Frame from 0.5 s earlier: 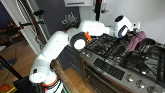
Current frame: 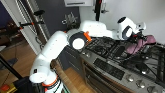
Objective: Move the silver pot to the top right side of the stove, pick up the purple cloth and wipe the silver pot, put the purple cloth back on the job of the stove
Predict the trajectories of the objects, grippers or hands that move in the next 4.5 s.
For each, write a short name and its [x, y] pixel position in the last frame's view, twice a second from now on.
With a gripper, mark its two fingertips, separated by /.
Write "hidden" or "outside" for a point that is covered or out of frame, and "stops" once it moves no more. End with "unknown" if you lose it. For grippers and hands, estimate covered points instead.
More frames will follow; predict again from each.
purple cloth: [141, 44] [139, 44] [138, 43] [137, 43] [139, 41] [136, 33] [127, 32] [120, 38] [120, 48] [120, 48]
gripper: [147, 41]/[145, 40] [143, 39]/[142, 39] [139, 36]/[138, 35] [142, 40]/[141, 39] [145, 37]/[144, 37] [144, 26]/[143, 26] [127, 24]/[126, 23] [122, 32]/[121, 31] [127, 34]/[122, 32] [135, 26]/[126, 24]

